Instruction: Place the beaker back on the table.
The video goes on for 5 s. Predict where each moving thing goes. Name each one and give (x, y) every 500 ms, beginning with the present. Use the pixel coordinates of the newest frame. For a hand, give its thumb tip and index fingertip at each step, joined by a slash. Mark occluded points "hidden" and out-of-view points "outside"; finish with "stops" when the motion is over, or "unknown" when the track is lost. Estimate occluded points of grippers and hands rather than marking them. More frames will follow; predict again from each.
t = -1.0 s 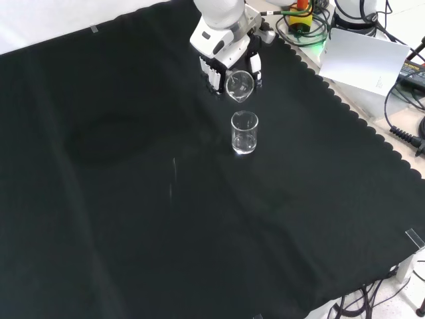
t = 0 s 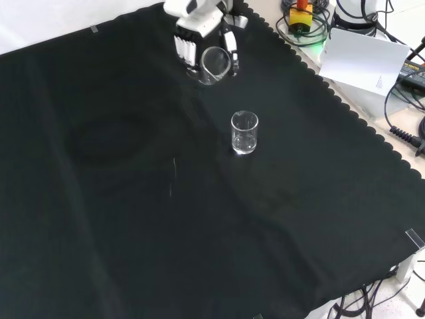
clear glass beaker with spout: (211, 67) (190, 70) (178, 98) (169, 110) (167, 115) (166, 118) (164, 121) (166, 121) (163, 123) stops
white five-fingered robot hand: (234, 73)/(195, 75) (212, 77)/(172, 78) (198, 103)/(161, 108) (190, 113)/(153, 120) (188, 118)/(151, 125) (186, 121)/(150, 128) (185, 124)/(150, 131) (187, 124)/(150, 131) (182, 125)/(147, 131) (181, 125)/(143, 132) (181, 124)/(139, 134)

